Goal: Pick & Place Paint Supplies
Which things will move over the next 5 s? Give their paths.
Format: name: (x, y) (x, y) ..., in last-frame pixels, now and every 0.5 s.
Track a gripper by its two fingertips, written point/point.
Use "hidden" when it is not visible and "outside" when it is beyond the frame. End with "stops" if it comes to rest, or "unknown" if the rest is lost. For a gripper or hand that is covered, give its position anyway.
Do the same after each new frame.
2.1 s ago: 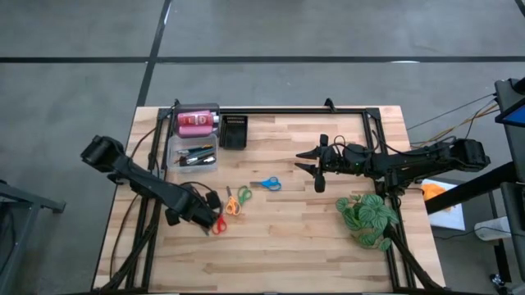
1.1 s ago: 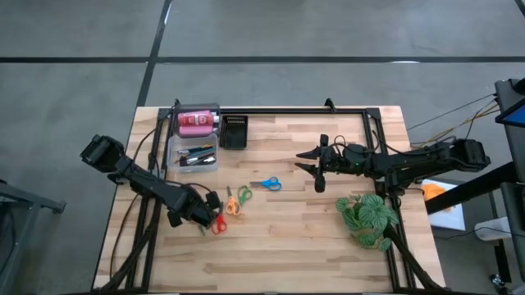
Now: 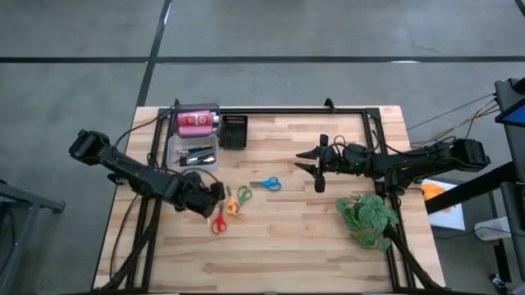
pink scissors: (205, 208) (217, 168) (223, 140) (231, 130) (233, 130) (234, 132) stops
robot's left gripper: (211, 198)/(211, 198) (223, 160)/(223, 160) (229, 130)/(229, 130) (238, 122)/(238, 122) (239, 122)/(239, 122) (241, 127)/(241, 127) (240, 128)/(241, 128) (239, 128)/(242, 128) (239, 126)/(242, 127) (240, 149)/(243, 150) (231, 186)/(234, 187)

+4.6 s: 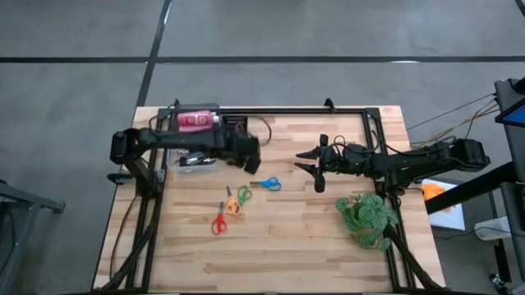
red scissors: (219, 221) (219, 221) (219, 221) (219, 221) (219, 221) hidden (225, 214) (229, 191) hidden hidden (235, 136)
orange scissors: (232, 203) (232, 203) (232, 203) (232, 203) (231, 204) (243, 209) stops
robot's left gripper: (238, 156)/(241, 158) (229, 192)/(232, 193) (211, 225)/(214, 226) (212, 229)/(215, 230) (211, 229)/(214, 229) (213, 228)/(213, 228) (216, 229)/(217, 229) (224, 201)/(224, 201) (231, 161)/(231, 161) (227, 139)/(227, 139) (230, 138)/(230, 138)

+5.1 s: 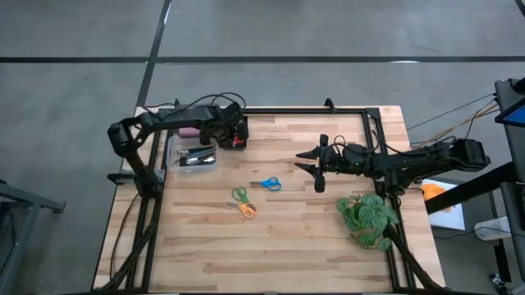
green scissors: (242, 197) (242, 197) (242, 197) (242, 197) (242, 197) (242, 197) (242, 197) (242, 198) (242, 199) (241, 194) (240, 177)
robot's left gripper: (230, 140)/(230, 140) (228, 142)/(228, 142) (226, 143)/(230, 143) (229, 144)/(233, 143) (229, 167)/(233, 166) (232, 187)/(236, 186) (232, 195)/(236, 194) (231, 196)/(235, 195) (232, 195)/(233, 195) (234, 194)/(234, 194) (233, 181)/(233, 181)

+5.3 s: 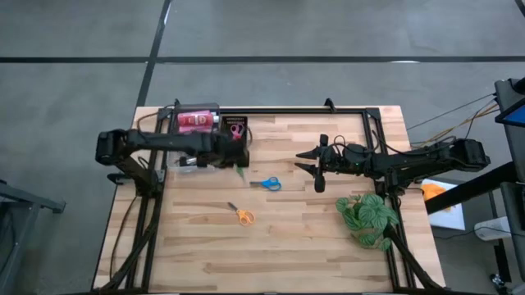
green scissors: (239, 168) (238, 138) (237, 135) (236, 133) (236, 134) (237, 135) stops
robot's left gripper: (230, 163)/(230, 163) (229, 127)/(229, 127) (228, 124)/(228, 124) (227, 124)/(227, 124) (227, 124)/(227, 124) (229, 129)/(229, 129) (229, 128)/(231, 128) (229, 128)/(232, 129) (237, 130)/(241, 131) (250, 160)/(253, 163) (258, 196)/(257, 201)

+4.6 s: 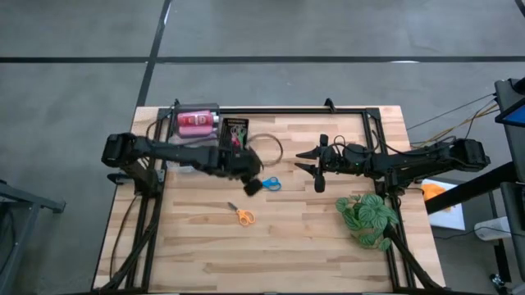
orange scissors: (242, 215) (242, 215) (242, 215) (243, 214) (244, 214) (244, 207) (245, 191) (247, 174) (244, 156) (240, 137) (240, 137)
robot's left gripper: (251, 167)/(254, 171) (258, 201)/(257, 206) (253, 207)/(251, 212) (253, 210)/(251, 214) (252, 209)/(252, 210) (253, 209)/(252, 209) (256, 196)/(256, 196) (252, 165)/(252, 165) (237, 131)/(237, 131) (233, 123)/(233, 123) (235, 128)/(235, 128)

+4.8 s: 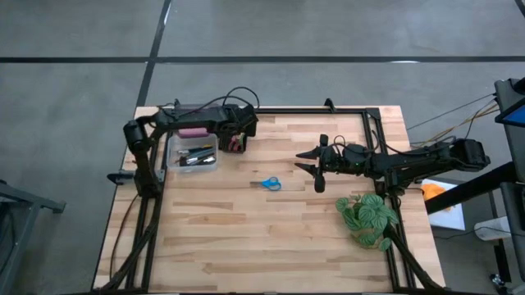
robot's left gripper: (234, 126)/(234, 126) (234, 130)/(234, 130) (235, 131)/(235, 131) (234, 132)/(236, 132) (233, 131)/(238, 131) (242, 131)/(247, 134) (271, 160)/(273, 165) (279, 173)/(280, 179) (276, 177)/(276, 182) (275, 176)/(275, 181) (273, 172)/(274, 177)

